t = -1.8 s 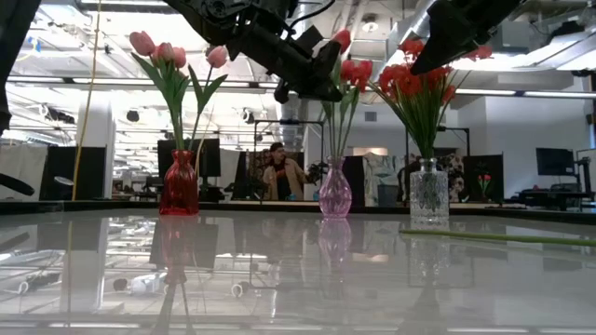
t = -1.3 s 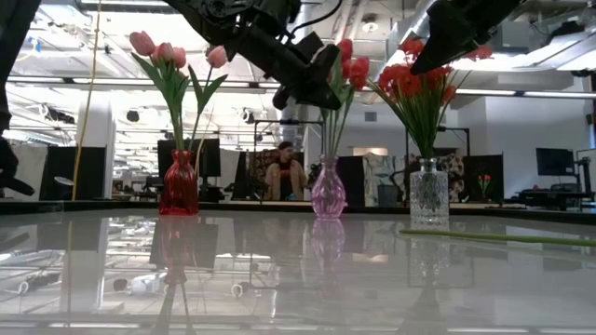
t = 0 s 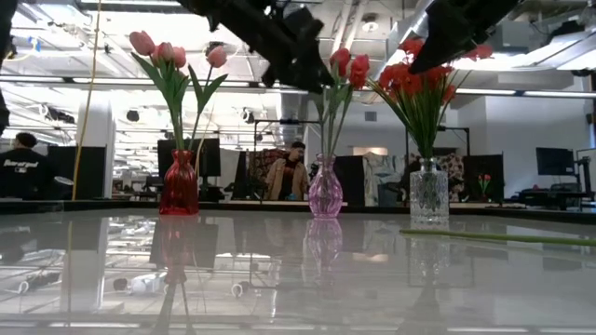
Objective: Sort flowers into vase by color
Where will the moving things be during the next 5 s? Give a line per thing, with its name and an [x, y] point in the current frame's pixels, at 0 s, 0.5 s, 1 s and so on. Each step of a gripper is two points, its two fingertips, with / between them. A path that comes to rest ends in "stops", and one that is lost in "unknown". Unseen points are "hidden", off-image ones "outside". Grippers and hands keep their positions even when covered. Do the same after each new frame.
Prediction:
red tulip: [523, 239] [523, 239] [523, 239] [523, 239] [523, 239] [523, 239] [523, 239] [523, 239] [516, 240] [498, 206] [337, 39]
robot's left gripper: [322, 95]/[332, 89] [305, 76]/[312, 70] [286, 85]/[290, 77] [280, 71]/[278, 58] [277, 60]/[272, 44] [439, 100]/[442, 90] outside outside outside [544, 220]/[544, 220] [395, 54]/[395, 53]
robot's right gripper: [411, 71]/[421, 68] [396, 60]/[405, 63] [372, 55]/[382, 66] [357, 68]/[368, 82] [401, 80]/[410, 99] [515, 51]/[510, 69] [563, 37]/[545, 59] [581, 69]/[569, 78] outside outside [542, 41]/[545, 54]

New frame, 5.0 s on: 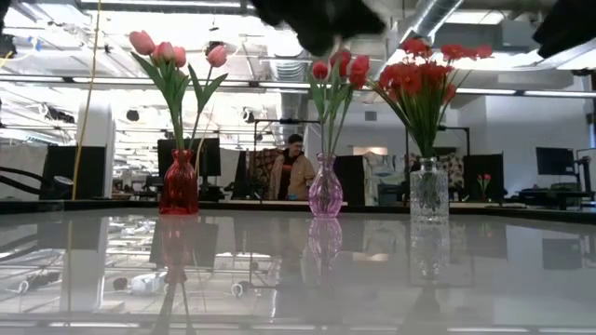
red tulip: [337, 39] [223, 10] [252, 16] [248, 14] [255, 18] [285, 31] [313, 38] [328, 48] [325, 65] [323, 78] [325, 85]
robot's left gripper: [395, 54]/[395, 53] outside outside outside outside outside [268, 59]/[272, 49] [254, 72]/[256, 64] stops
robot's right gripper: [542, 41]/[545, 54] [461, 2]/[472, 22] outside outside outside outside [323, 13]/[324, 13] [329, 52]/[329, 52] [324, 74]/[325, 74] [319, 102]/[320, 102] [324, 113]/[325, 113]

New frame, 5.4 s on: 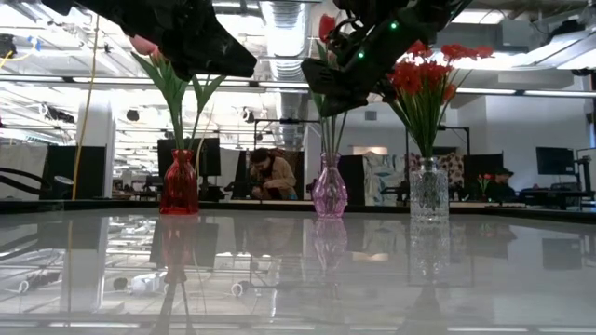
robot's left gripper: [253, 74]/[256, 67] [253, 74]/[256, 67] [253, 72]/[255, 64] [248, 60]/[248, 50] outside outside [169, 34]/[164, 23] [172, 61]/[167, 50] [173, 96]/[169, 86] stops
robot's right gripper: [323, 114]/[327, 114] [317, 103]/[328, 104] [326, 91]/[342, 94] [368, 62]/[376, 66] [413, 0]/[408, 15] [431, 28]/[424, 45] [457, 81]/[450, 93] [464, 100]/[458, 110] [470, 120]/[466, 129] [468, 104]/[464, 113] [462, 97]/[458, 106]

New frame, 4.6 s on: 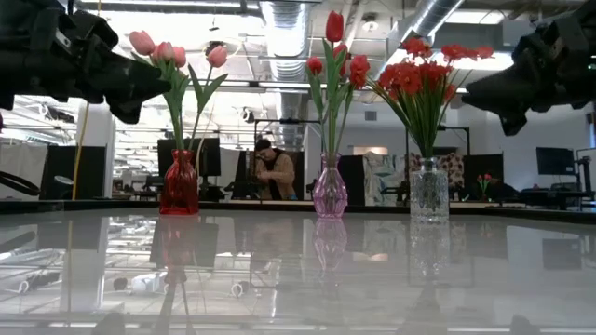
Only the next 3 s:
robot's left gripper: [170, 90]/[163, 80] [174, 107]/[171, 98] [166, 138]/[165, 132] stops

